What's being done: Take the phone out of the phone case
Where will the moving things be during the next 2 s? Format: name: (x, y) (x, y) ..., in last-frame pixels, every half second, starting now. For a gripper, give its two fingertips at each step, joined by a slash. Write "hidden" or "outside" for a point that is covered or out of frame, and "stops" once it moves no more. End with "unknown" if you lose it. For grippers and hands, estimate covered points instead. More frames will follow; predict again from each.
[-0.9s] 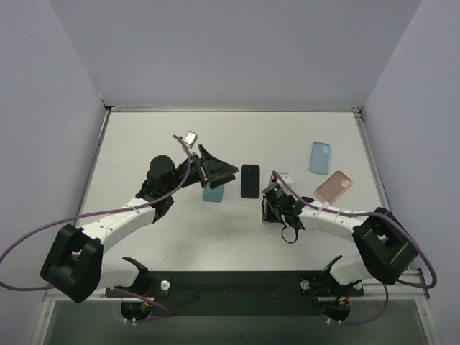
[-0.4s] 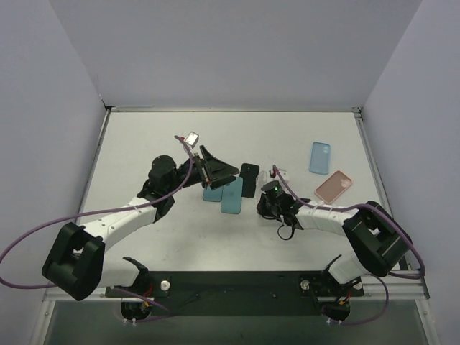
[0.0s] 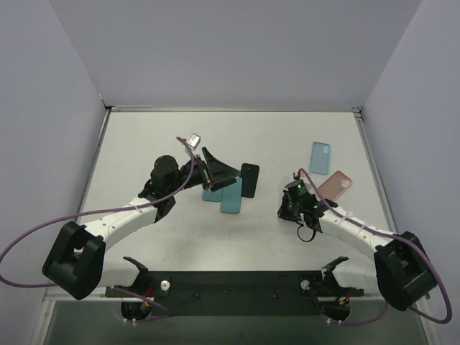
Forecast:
clear phone case: (285, 193) (298, 172) (292, 168) stops
robot's left gripper: (236, 179)/(240, 172) (230, 190)/(240, 180) (227, 190)/(238, 181) (225, 189)/(237, 180) (192, 194)/(209, 191)
robot's right gripper: (279, 213)/(281, 213) (291, 187)/(293, 188) (281, 170)/(295, 182) (294, 182)/(313, 195) (312, 193)/(333, 207)

